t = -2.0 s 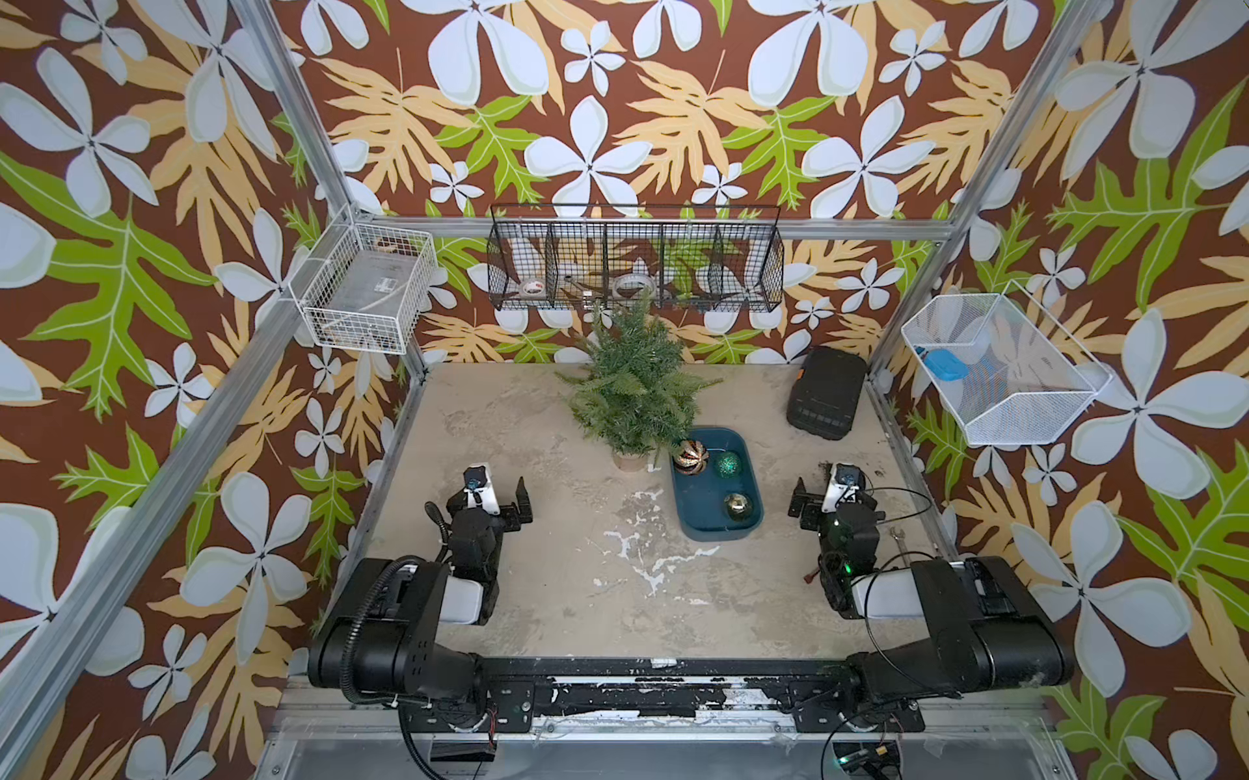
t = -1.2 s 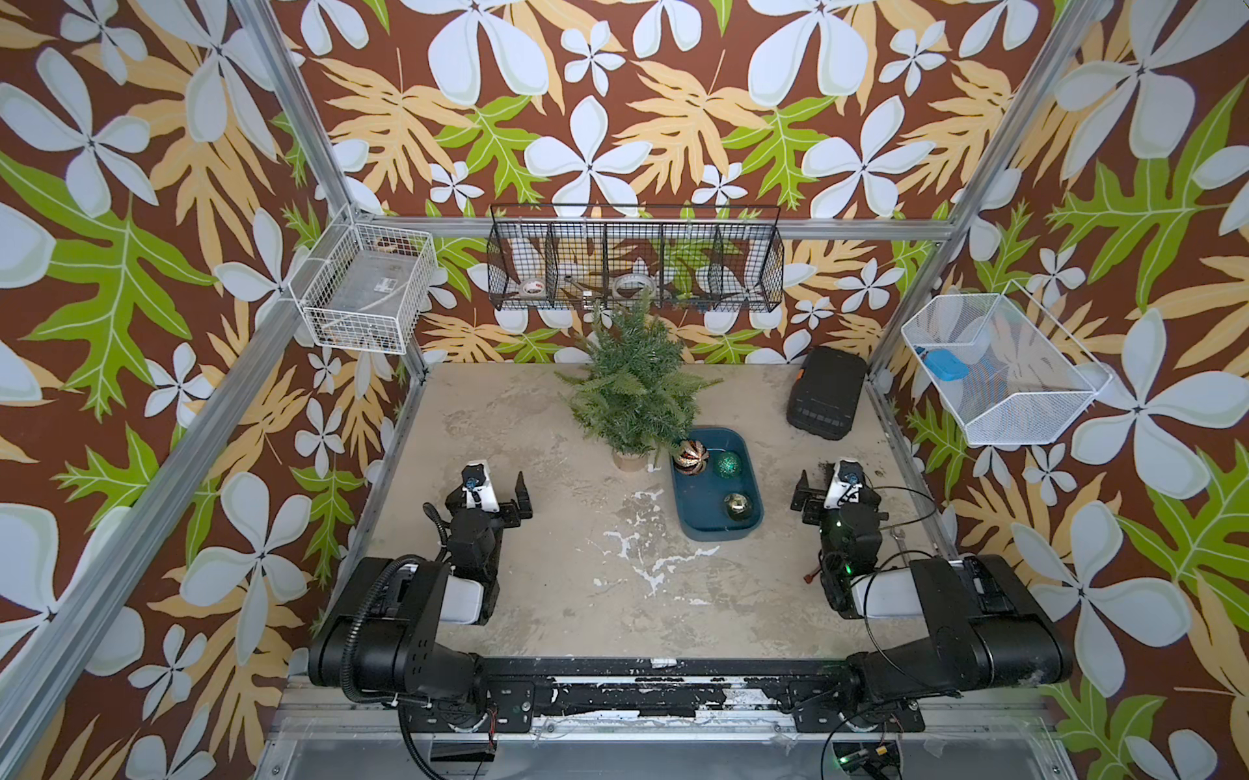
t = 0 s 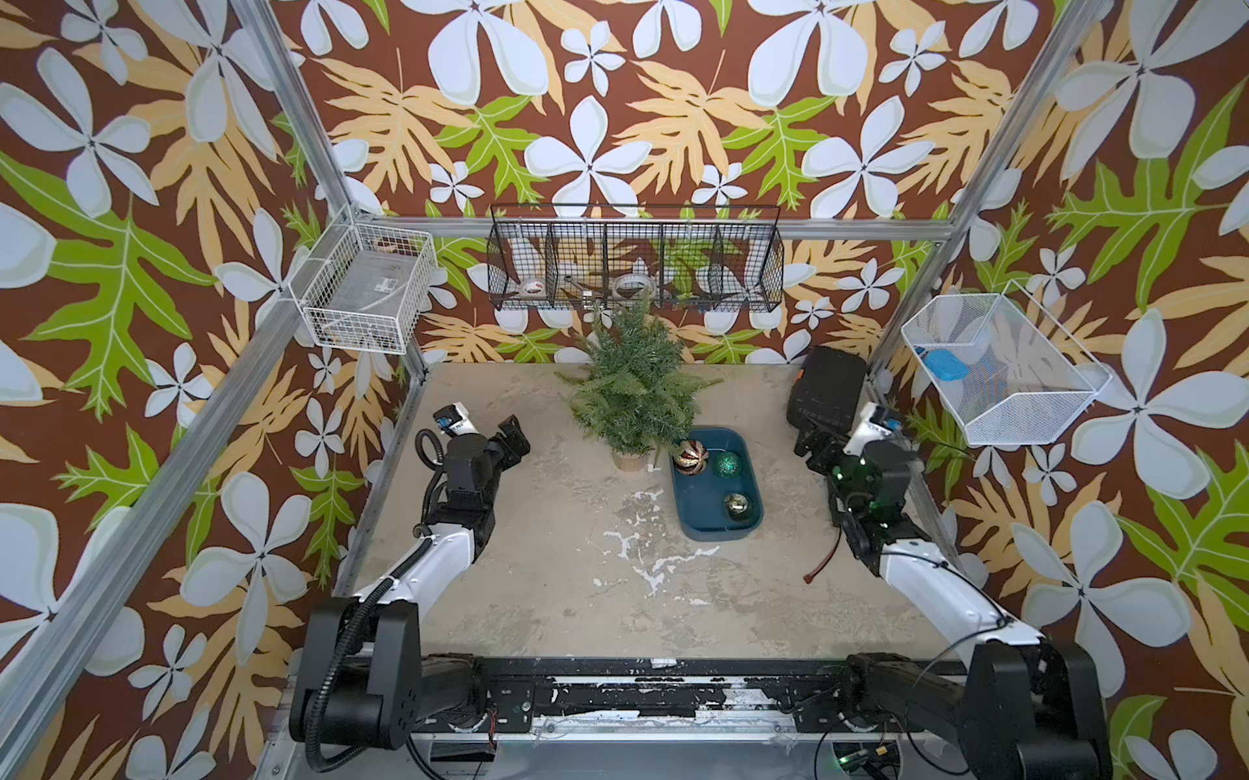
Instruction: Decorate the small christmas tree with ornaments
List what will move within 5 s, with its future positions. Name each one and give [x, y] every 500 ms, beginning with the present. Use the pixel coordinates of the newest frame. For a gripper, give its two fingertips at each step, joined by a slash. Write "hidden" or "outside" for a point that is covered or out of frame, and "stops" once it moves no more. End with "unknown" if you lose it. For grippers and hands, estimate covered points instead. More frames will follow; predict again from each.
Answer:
robot's left gripper: [480, 439]/[514, 419] [521, 492]/[547, 471] [532, 508]/[557, 489] [535, 511]/[560, 492] [536, 512]/[560, 493] [538, 513]/[561, 493] [539, 513]/[562, 493] [540, 510]/[563, 491] [564, 490]/[578, 482] [611, 489]/[616, 490] [628, 487]/[633, 492]
robot's right gripper: [803, 418]/[840, 435] [719, 437]/[750, 445] [688, 442]/[718, 447] [682, 446]/[712, 451] [676, 454]/[704, 458] [677, 457]/[706, 461] [677, 470]/[704, 472] [690, 448]/[718, 448] [704, 449]/[729, 442] [665, 471]/[684, 456] [653, 482]/[670, 466]

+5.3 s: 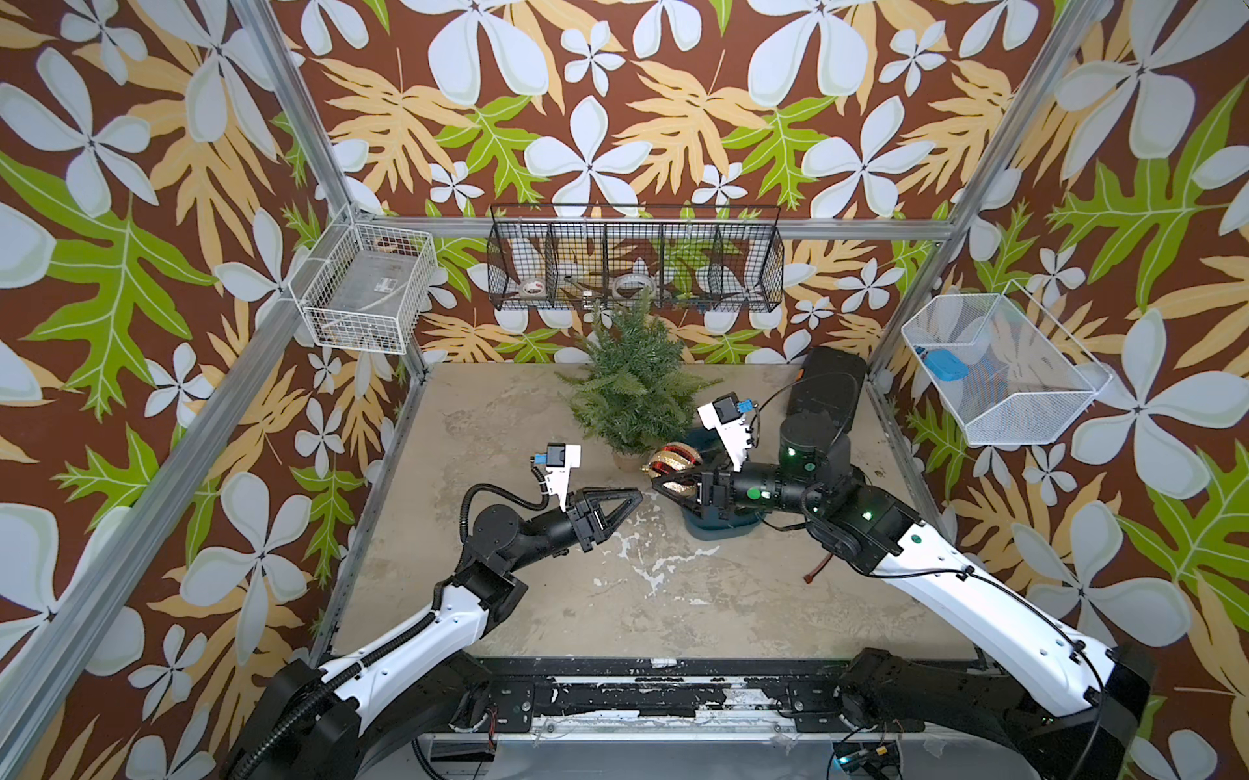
red and gold striped ornament: [677, 466] [678, 467] [679, 468] [681, 463] [682, 445] [683, 428] [684, 409] [683, 396] stops
robot's left gripper: [637, 491]/[640, 495] [642, 489]/[645, 494] [645, 487]/[645, 488] [642, 488]/[642, 488] [644, 472]/[645, 472] [642, 440]/[643, 440] [640, 420]/[641, 420] [641, 409]/[641, 409] stops
robot's right gripper: [654, 482]/[670, 466] [656, 482]/[669, 466] [657, 486]/[669, 469] [659, 479]/[672, 461] [661, 466]/[676, 449] [660, 441]/[678, 427] [662, 418]/[682, 405] [658, 402]/[679, 391] stops

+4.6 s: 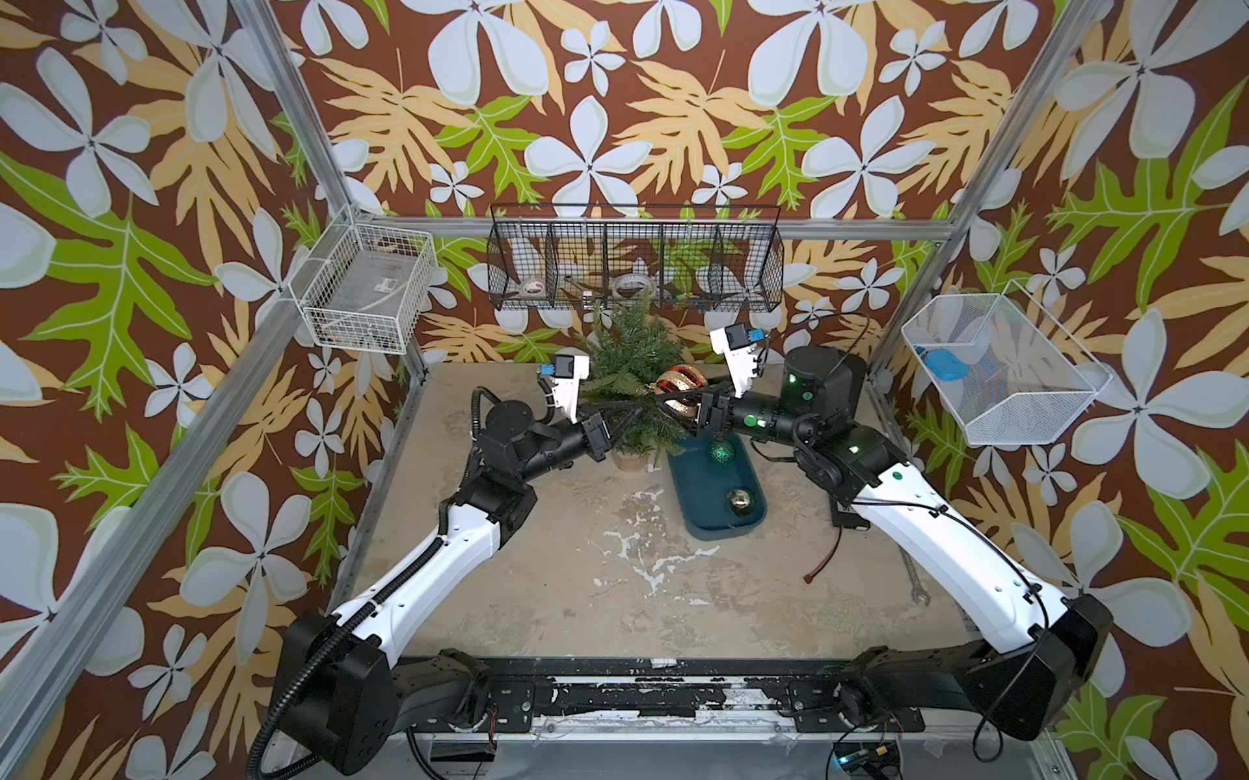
red and gold striped ornament: [683, 390] [687, 392] [687, 392] [683, 393] [681, 395] [679, 398] [662, 429] [652, 427] [640, 441] stops
robot's left gripper: [640, 405]/[640, 405] [642, 407]/[642, 407] [644, 407]/[644, 407] [638, 403]/[639, 403] [633, 397]/[634, 397] [633, 399]/[633, 399] [634, 393]/[634, 393] [632, 395]/[633, 395] [625, 405]/[631, 407] [616, 413]/[627, 415] [598, 434]/[615, 437]
robot's right gripper: [658, 400]/[678, 389] [660, 400]/[681, 390] [661, 401]/[682, 391] [657, 399]/[678, 390] [654, 396]/[675, 386] [655, 405]/[676, 396] [658, 412]/[682, 400] [669, 421]/[693, 409] [688, 434]/[713, 422] [705, 432]/[734, 422] [723, 438]/[758, 434]

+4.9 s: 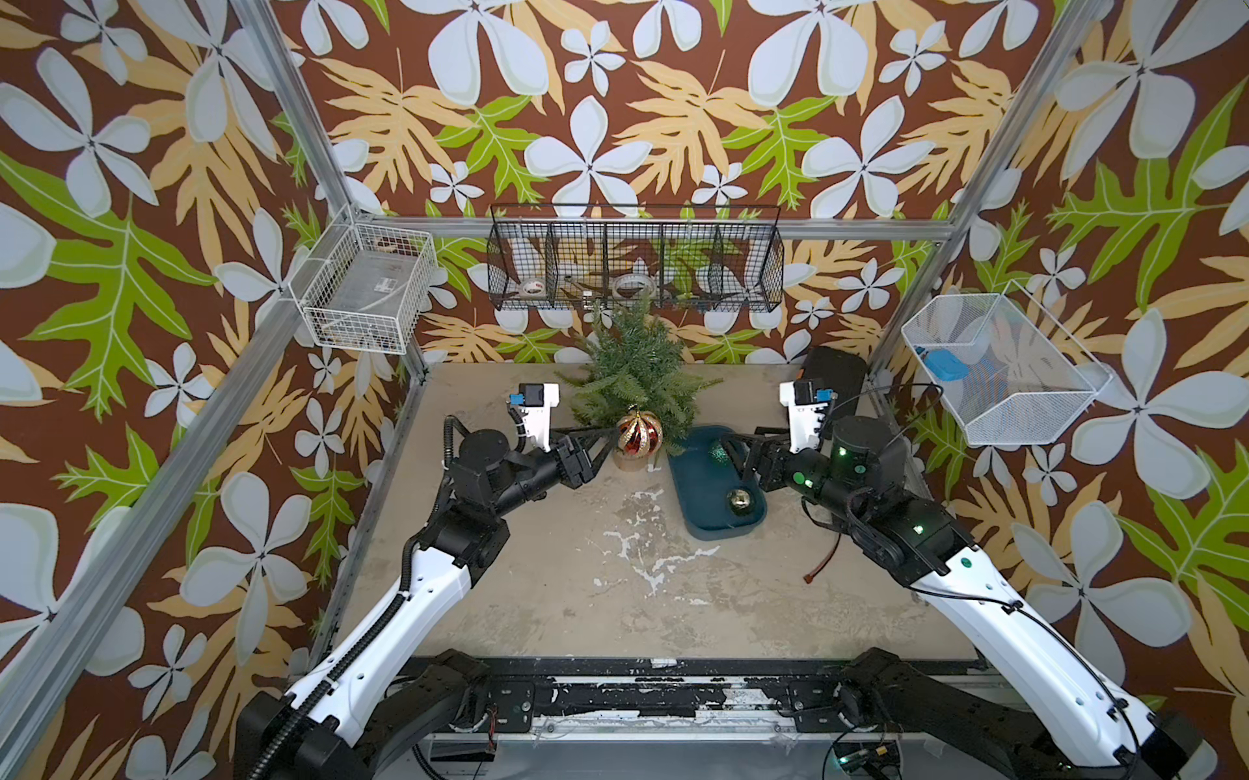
green glitter ornament: [720, 450] [720, 450] [720, 450] [720, 450] hidden hidden hidden [728, 439] [743, 421] [718, 449] [700, 470]
robot's left gripper: [602, 429]/[618, 432] [574, 475]/[600, 478] [565, 524]/[592, 522] [566, 524]/[591, 521] [566, 524]/[591, 521] [566, 524]/[591, 521] [566, 524]/[591, 521] [568, 517]/[593, 515] [578, 475]/[601, 477] [593, 469]/[608, 477] [616, 457]/[619, 463]
robot's right gripper: [722, 436]/[755, 431] [721, 452]/[758, 455] [709, 452]/[747, 458] [706, 448]/[741, 455] [703, 451]/[738, 456] [703, 449]/[734, 453] [707, 453]/[732, 455] [716, 435]/[742, 438] [729, 419]/[750, 415] [709, 458]/[715, 445] [693, 481]/[694, 462]

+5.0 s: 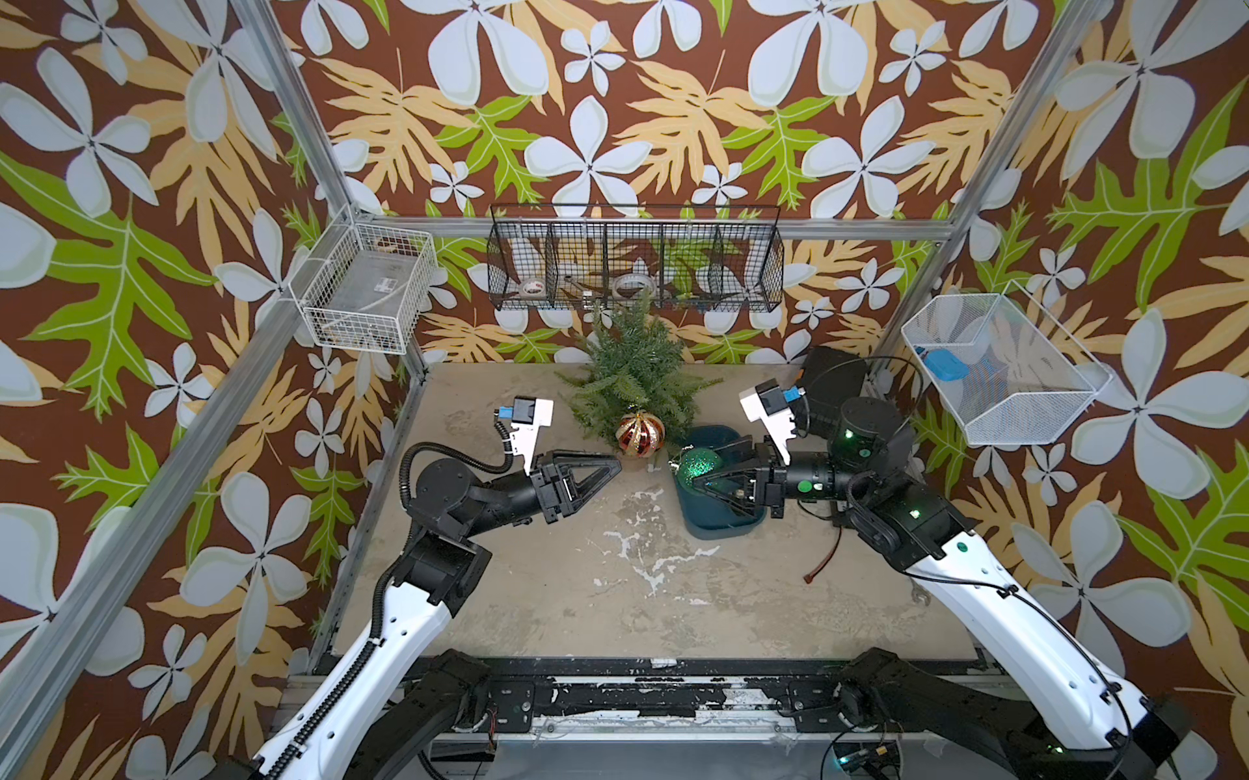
green glitter ornament: [701, 470] [691, 468] [681, 469] stops
robot's left gripper: [615, 458]/[618, 464] [637, 450]/[646, 463] [620, 450]/[638, 471] [627, 471]/[639, 495] [643, 474]/[653, 495] [643, 471]/[651, 487] [647, 473]/[651, 480] [637, 471]/[645, 485] [601, 458]/[622, 475] [616, 463]/[620, 476] [626, 467]/[624, 480]
robot's right gripper: [694, 481]/[694, 463] [685, 480]/[686, 463] [670, 481]/[673, 466] [668, 481]/[672, 466] [665, 483]/[669, 469] [665, 484]/[669, 470] [668, 490]/[670, 474] [669, 492]/[672, 476] [675, 486]/[681, 469] [678, 478]/[684, 461] [672, 483]/[675, 466]

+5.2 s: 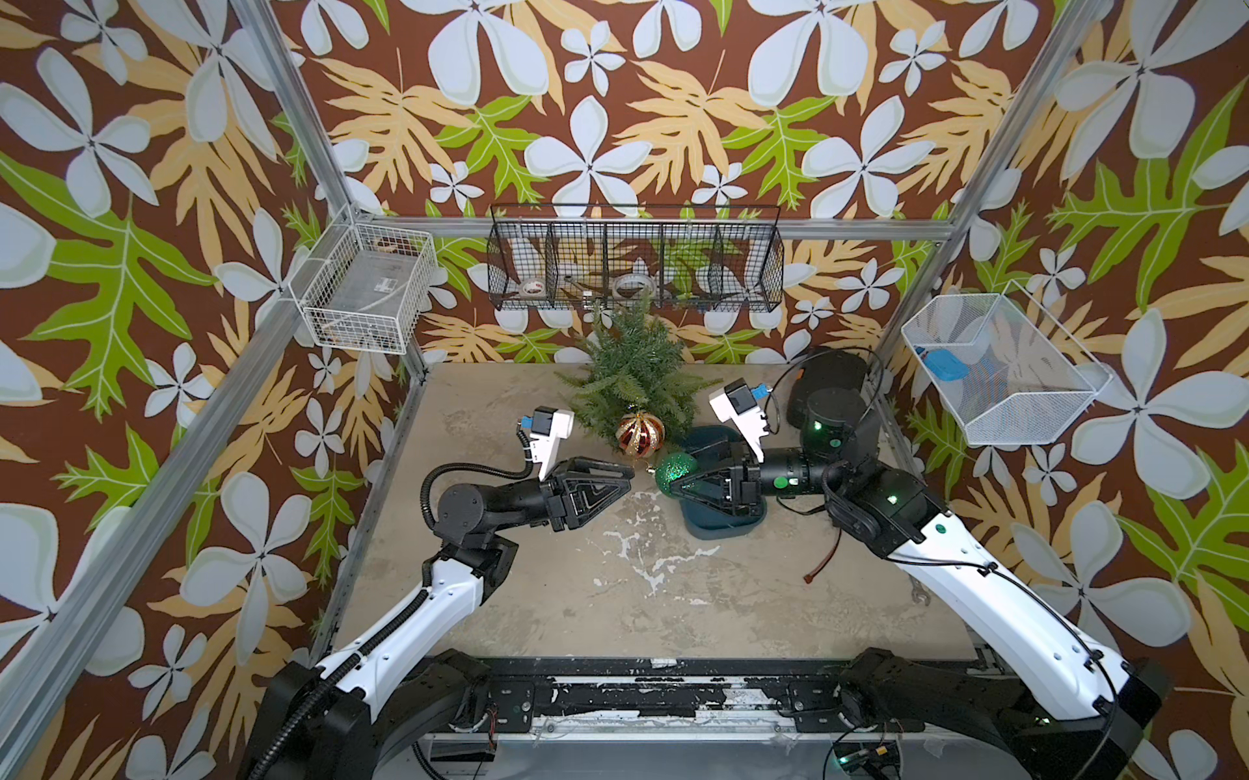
green glitter ornament: [677, 474] [677, 478] [681, 477] [693, 457] [701, 421] [706, 385] [709, 365] [705, 351] [698, 344] stops
robot's left gripper: [632, 470]/[628, 483] [633, 470]/[630, 477] [633, 473]/[632, 473] [639, 451]/[638, 452] [651, 404]/[652, 404] [667, 360]/[668, 360] [674, 337]/[675, 338] [673, 327]/[673, 327] [669, 325]/[670, 325] stops
robot's right gripper: [671, 485]/[673, 468] [672, 490]/[673, 472] [672, 491]/[674, 473] [685, 470]/[691, 455] [689, 427]/[698, 414] [694, 388]/[706, 379] [697, 365]/[709, 358] [695, 352]/[708, 348] [687, 344]/[699, 342] stops

